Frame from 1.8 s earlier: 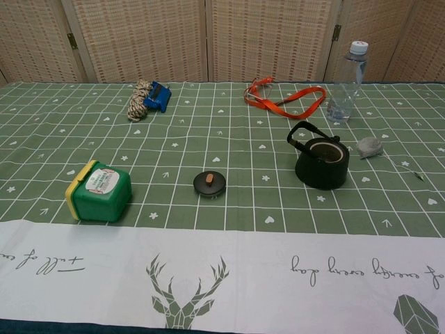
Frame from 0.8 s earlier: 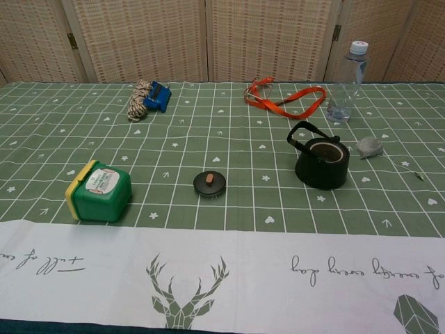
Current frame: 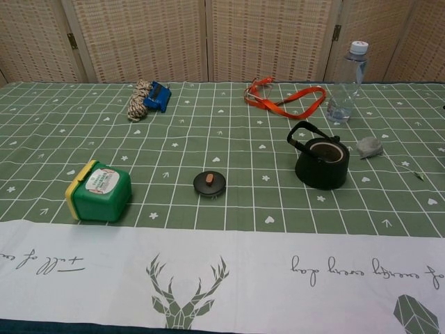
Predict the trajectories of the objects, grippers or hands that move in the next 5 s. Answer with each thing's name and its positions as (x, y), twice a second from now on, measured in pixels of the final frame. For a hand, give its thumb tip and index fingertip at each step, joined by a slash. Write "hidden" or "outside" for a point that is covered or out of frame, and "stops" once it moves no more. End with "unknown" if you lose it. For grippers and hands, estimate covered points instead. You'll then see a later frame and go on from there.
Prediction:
grey tea bag: (370, 147) (370, 147) (370, 147) (370, 147) (370, 147) (370, 147) (370, 147) (370, 147) (370, 147) (371, 147) (366, 161)
right robot hand: outside (444, 182)/(441, 164) (432, 182)/(426, 167) (421, 183)/(414, 170) (419, 183)/(413, 172) (422, 182)/(419, 174) (421, 180)/(420, 173) (415, 177)/(414, 173) (408, 173)/(409, 168) (401, 142)/(402, 138) (386, 90)/(386, 86)

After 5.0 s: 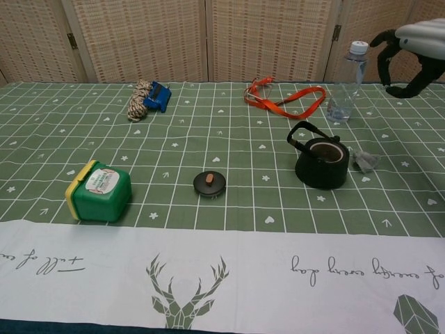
grey tea bag: (366, 161) (341, 127) (322, 130) (311, 133) (326, 140) (328, 150) stops
right robot hand: (386, 90)/(386, 86) (358, 37)/(358, 32) (347, 39)/(347, 34) (341, 41)/(340, 37) (349, 50)/(349, 46) (349, 75)/(348, 71) (362, 114)/(360, 110) (401, 156)/(375, 132) (412, 165)/(370, 130) (377, 142)/(345, 120) (361, 141)/(337, 130)

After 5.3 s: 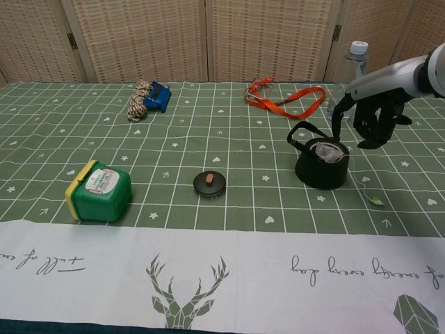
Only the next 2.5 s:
right robot hand: (358, 145)/(336, 138) (354, 156)/(333, 148) (355, 164)/(327, 150) (355, 170)/(326, 156) (359, 170)/(330, 157) (376, 144)/(340, 120)

